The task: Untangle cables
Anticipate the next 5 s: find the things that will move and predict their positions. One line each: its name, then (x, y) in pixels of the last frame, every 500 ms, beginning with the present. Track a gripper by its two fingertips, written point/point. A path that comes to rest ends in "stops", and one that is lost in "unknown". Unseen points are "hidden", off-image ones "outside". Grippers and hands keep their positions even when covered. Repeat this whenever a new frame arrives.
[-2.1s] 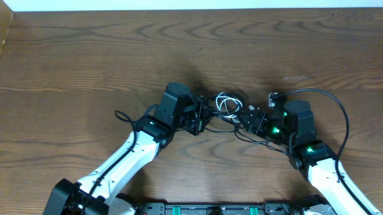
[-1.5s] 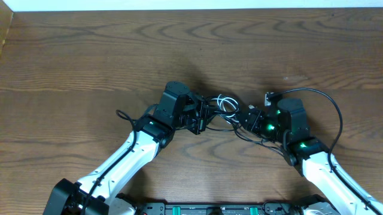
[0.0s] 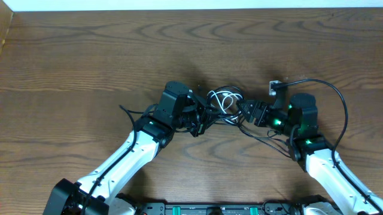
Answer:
white cable: (226, 103) (224, 97) (228, 98) (228, 99) (231, 98) (233, 96) (234, 95) (235, 95) (240, 98) (248, 99) (236, 103)
black cable bundle: (238, 115) (239, 113) (241, 114) (241, 114) (242, 114) (244, 113) (245, 111) (244, 111) (248, 114) (240, 110) (229, 112)
robot's left gripper: (221, 113)/(222, 112) (219, 106)/(220, 104) (223, 109)/(223, 108) (224, 110)/(224, 109) (229, 106)/(230, 105) (229, 105)/(229, 104) (230, 104)/(231, 103) (231, 105)/(231, 104) (232, 108)/(232, 107) (209, 87)/(209, 86) (188, 93)/(189, 92)
robot's right gripper: (238, 102)/(248, 104) (259, 110)/(265, 114) (248, 105)/(255, 105) (244, 105)/(250, 104) (247, 103)/(254, 102) (259, 99)/(268, 101) (250, 102)/(257, 102) (241, 100)/(246, 99) (261, 96)/(261, 96) (308, 101)/(308, 101) (312, 103)/(312, 103)

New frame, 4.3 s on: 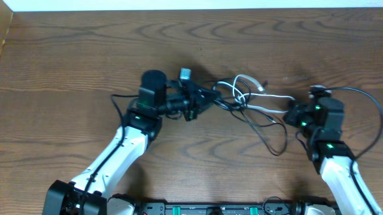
white cable: (253, 97) (241, 101) (229, 106) (223, 108) (224, 110) (229, 113) (231, 114) (231, 114) (229, 112) (228, 111) (220, 108)
black cable bundle: (245, 109) (233, 111) (222, 114) (217, 118) (221, 124) (227, 126) (228, 128) (228, 128) (227, 127) (227, 127) (220, 121)
robot's left gripper: (219, 95)/(220, 94) (201, 86)/(201, 85) (195, 77)/(195, 76) (205, 90)/(206, 90) (208, 90)/(208, 89) (214, 93)/(214, 92) stops
robot's right gripper: (293, 102)/(293, 102) (313, 101)/(313, 101) (303, 110)/(303, 110) (285, 120)/(291, 122) (267, 127)/(274, 128) (240, 130)/(248, 121) (233, 130)/(240, 123) (234, 130)/(234, 130) (233, 135)/(234, 134) (232, 132)/(239, 124) (229, 132)/(229, 132)

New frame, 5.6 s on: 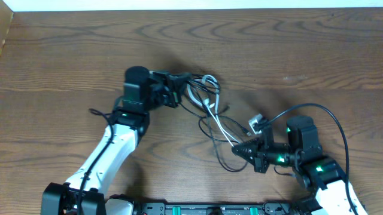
white cable: (211, 105) (202, 110) (205, 108) (216, 110) (225, 113) (228, 115) (228, 115) (229, 110) (232, 101) (235, 106) (250, 109)
black cable bundle: (211, 114) (188, 108) (191, 113) (200, 116) (207, 118) (209, 119) (209, 119) (208, 118) (205, 116) (199, 120) (192, 121)
robot's left gripper: (188, 75)/(187, 73) (165, 68)/(165, 66) (185, 81)/(186, 81) (207, 94)/(207, 94) (219, 102)/(220, 102) (224, 106)/(225, 107) (224, 106)/(225, 107) (224, 106)/(225, 106) (219, 96)/(220, 96) (199, 100)/(200, 100) (181, 104)/(182, 104)
robot's right gripper: (233, 150)/(233, 150) (251, 143)/(251, 143) (247, 129)/(263, 127) (238, 122)/(247, 122) (233, 116)/(238, 120) (229, 113)/(231, 117) (230, 105)/(233, 109) (229, 105)/(229, 105) (227, 108)/(227, 108) (257, 111)/(257, 111) (298, 107)/(298, 107)

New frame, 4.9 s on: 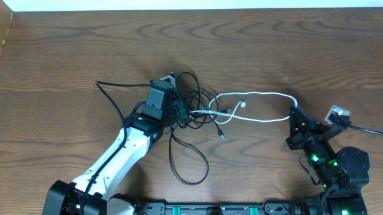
white cable: (247, 108) (263, 114) (272, 119) (269, 123) (251, 125) (232, 126) (220, 127) (220, 128) (220, 128) (215, 133) (264, 103)
black cable bundle: (193, 121) (190, 121) (170, 116) (162, 115) (170, 118) (178, 122) (182, 124) stops
robot's left gripper: (184, 104)/(185, 104) (177, 104)/(178, 103) (151, 97)/(152, 96) (138, 96)/(139, 95) (178, 103)/(179, 103) (178, 103)/(179, 103) (175, 102)/(176, 102) stops
robot's right gripper: (292, 107)/(292, 107) (317, 118)/(317, 118) (350, 133)/(350, 133) (354, 135)/(354, 135) (305, 117)/(308, 118) (244, 112)/(261, 117) (218, 122)/(239, 117) (209, 128)/(230, 120) (212, 127)/(229, 121) (221, 131)/(221, 131) (263, 105)/(263, 105)

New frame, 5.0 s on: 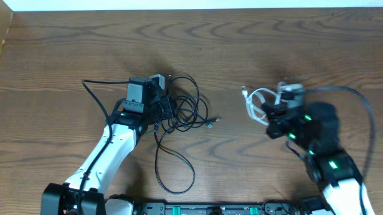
white cable: (264, 103) (327, 73) hidden hidden hidden hidden hidden hidden hidden hidden hidden
black cable bundle: (182, 124) (182, 124) (182, 124) (182, 124) (182, 124) (187, 120) (195, 115) (203, 111) (206, 108) (213, 104) (225, 100)
robot's left gripper: (174, 104)/(175, 104) (174, 104)/(175, 104) (174, 104)/(175, 104) (174, 105)/(175, 104) (174, 105)/(175, 104) (175, 104)/(176, 104) (208, 81)/(209, 82) (209, 84)/(210, 84) (208, 81)/(209, 81) (210, 80)/(210, 79) (211, 89)/(213, 89)
robot's right gripper: (263, 105)/(263, 105) (329, 78)/(329, 78) outside outside outside outside outside (305, 62)/(323, 70) (228, 98)/(248, 95) (244, 107)/(248, 108) (281, 109)/(281, 109)

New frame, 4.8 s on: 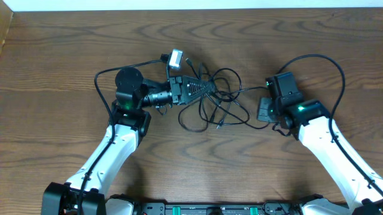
black cable bundle: (219, 100) (234, 100) (238, 94) (233, 87) (239, 94) (242, 97) (244, 100) stops
robot's left gripper: (212, 86)/(212, 86) (203, 104)/(209, 102) (189, 106)/(202, 102) (197, 109)/(210, 105) (204, 82)/(214, 81) (202, 94)/(212, 86) (201, 107)/(214, 92) (212, 104)/(216, 100) (211, 104)/(220, 95) (214, 108)/(219, 99) (216, 107)/(219, 100)
robot's right gripper: (267, 109)/(267, 109) (283, 107)/(283, 107) (242, 75)/(242, 75) (241, 82)/(241, 82) (244, 90)/(244, 90) (245, 93)/(245, 93) (239, 96)/(239, 96) stops

